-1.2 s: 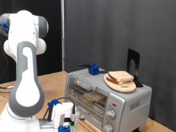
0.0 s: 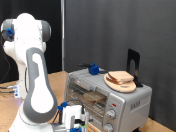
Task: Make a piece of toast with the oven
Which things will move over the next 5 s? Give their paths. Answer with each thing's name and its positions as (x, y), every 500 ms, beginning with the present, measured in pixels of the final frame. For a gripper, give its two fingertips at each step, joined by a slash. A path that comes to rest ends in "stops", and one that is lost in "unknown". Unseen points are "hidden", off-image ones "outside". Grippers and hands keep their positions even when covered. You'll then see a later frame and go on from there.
gripper: outside/(92, 122) outside/(97, 121) outside/(104, 121) outside/(106, 120) outside/(107, 123) (106, 131)/(107, 127) (106, 130)/(107, 128) (107, 130)/(107, 128) (107, 130)/(106, 128) (106, 131)/(106, 128) outside/(102, 122)

